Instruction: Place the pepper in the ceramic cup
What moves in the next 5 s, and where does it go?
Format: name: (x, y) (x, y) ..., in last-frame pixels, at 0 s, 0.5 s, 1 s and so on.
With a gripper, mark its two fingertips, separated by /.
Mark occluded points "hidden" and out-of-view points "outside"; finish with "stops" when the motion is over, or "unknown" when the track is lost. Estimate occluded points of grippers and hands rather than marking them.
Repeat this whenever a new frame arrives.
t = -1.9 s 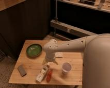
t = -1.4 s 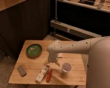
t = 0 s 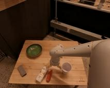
white bottle: (43, 73) (43, 73) (43, 73) (43, 73) (43, 73) (41, 73) (38, 74) stops
robot's right gripper: (47, 67)/(59, 67) (48, 68)/(60, 68) (48, 67)/(60, 67) (50, 68)/(59, 68) (50, 68)/(58, 68) (48, 70)/(56, 69) (42, 69)/(50, 67) (46, 68)/(54, 67) (48, 68)/(56, 67) (46, 68)/(58, 67) (46, 67)/(57, 66)

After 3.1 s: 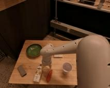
robot's right gripper: (42, 69)/(50, 67) (47, 68)/(55, 67) (47, 68)/(56, 67) (45, 68)/(57, 67) (45, 67)/(57, 66) (45, 67)/(57, 66) (45, 66)/(57, 66) (45, 66)/(57, 65) stops

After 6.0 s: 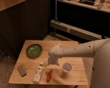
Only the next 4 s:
robot's right gripper: (45, 65)/(57, 64) (40, 65)/(52, 64) (40, 68)/(53, 67) (44, 71)/(56, 71) (44, 73)/(56, 73) (46, 74)/(55, 74) (49, 75)/(52, 75) (50, 74)/(52, 74) (51, 73)/(52, 73)

